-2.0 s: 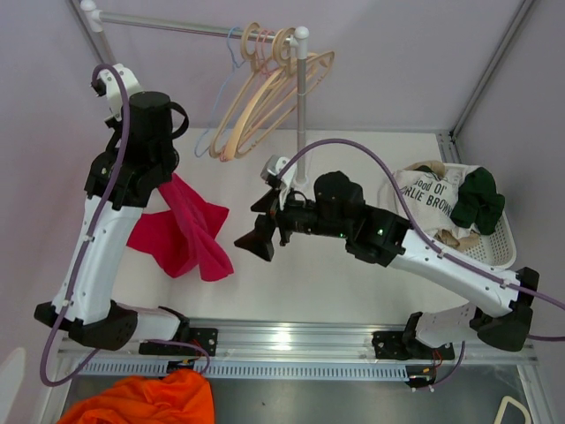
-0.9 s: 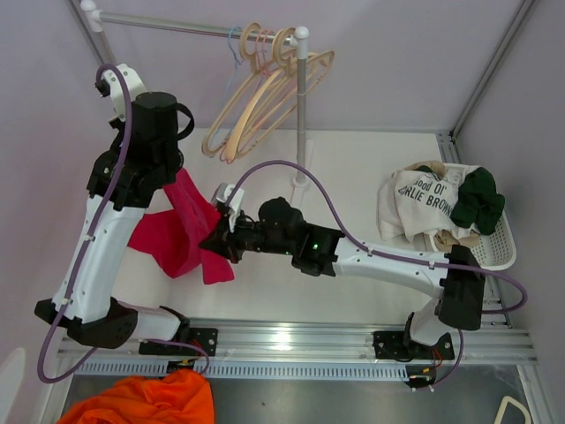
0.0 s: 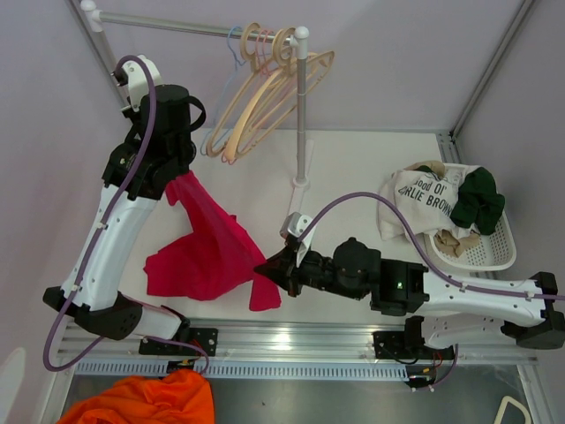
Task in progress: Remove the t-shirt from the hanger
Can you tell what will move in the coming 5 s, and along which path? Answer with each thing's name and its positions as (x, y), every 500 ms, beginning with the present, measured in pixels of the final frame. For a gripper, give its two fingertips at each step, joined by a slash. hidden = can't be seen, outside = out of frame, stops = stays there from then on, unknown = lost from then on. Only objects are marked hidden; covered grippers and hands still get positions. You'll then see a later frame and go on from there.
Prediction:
red t-shirt: (208, 249) (220, 250) (231, 247) (247, 233) (258, 223) (262, 223) (245, 237) (244, 248) (249, 259) stops
light blue wire hanger: hidden hidden hidden hidden hidden hidden (177, 150) (159, 168) (122, 203) stops
robot's left gripper: (147, 118)/(147, 118) (151, 118)/(151, 118) (161, 127)/(161, 127) (162, 120)/(162, 120) (158, 99)/(158, 99) (155, 100)/(155, 100) (147, 95)/(147, 95) (151, 119)/(151, 119) (112, 155)/(112, 155) stops
robot's right gripper: (255, 268)/(255, 268) (272, 270)/(272, 270) (274, 240)/(274, 240) (268, 197)/(268, 197) (277, 179)/(277, 179) (301, 193)/(301, 193) (265, 246)/(265, 246) (256, 219)/(256, 219) (239, 224)/(239, 224) (240, 262)/(264, 243) (246, 268)/(248, 266)

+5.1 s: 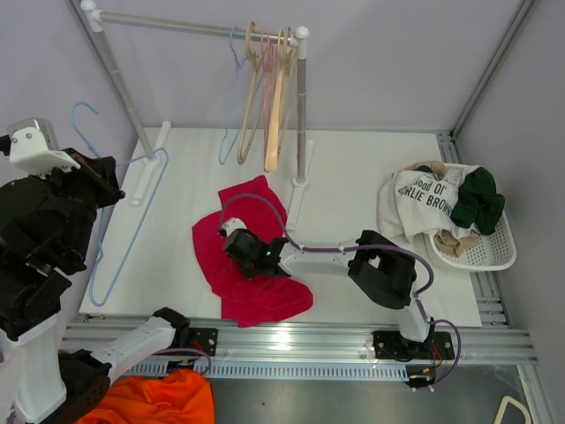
red t-shirt: (250, 256) (339, 184) (435, 133) (467, 190) (449, 209) (453, 212) (455, 212) (458, 212) stops
light blue wire hanger: (121, 205) (131, 144) (168, 113) (190, 81) (206, 78) (215, 81) (216, 83) (221, 88) (220, 95) stops
robot's left gripper: (112, 156)/(112, 156) (117, 97)/(117, 97) (170, 84)/(170, 84) (194, 44)/(194, 44) (219, 49)/(219, 49) (223, 52)/(223, 52) (224, 53)/(224, 53) (225, 69)/(228, 69) (189, 54)/(224, 54) (165, 124)/(201, 118) (190, 182)/(220, 181)
robot's right gripper: (247, 268)/(248, 267) (348, 163)/(352, 163) (469, 90)/(473, 92) (476, 172)/(478, 174) (462, 203)/(464, 206) (455, 206)/(465, 220) (466, 165)/(486, 188) (465, 147)/(490, 172) (444, 140)/(472, 163) (410, 127)/(440, 142) (378, 167)/(407, 177)

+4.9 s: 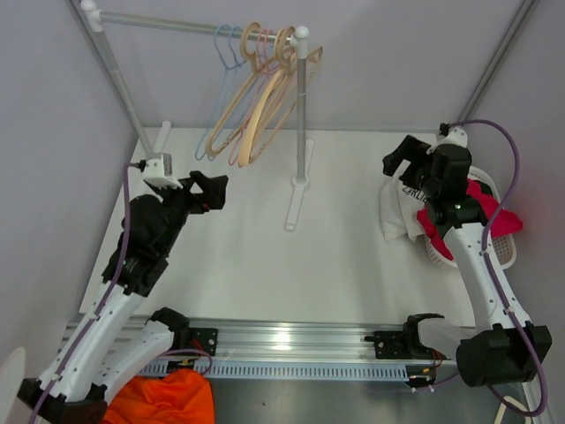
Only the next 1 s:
robot's left gripper: (194, 178)/(225, 176) (184, 193)/(214, 190) (191, 209)/(220, 205)
robot's right gripper: (386, 158)/(414, 169) (368, 178)/(397, 184) (361, 205)/(391, 204)

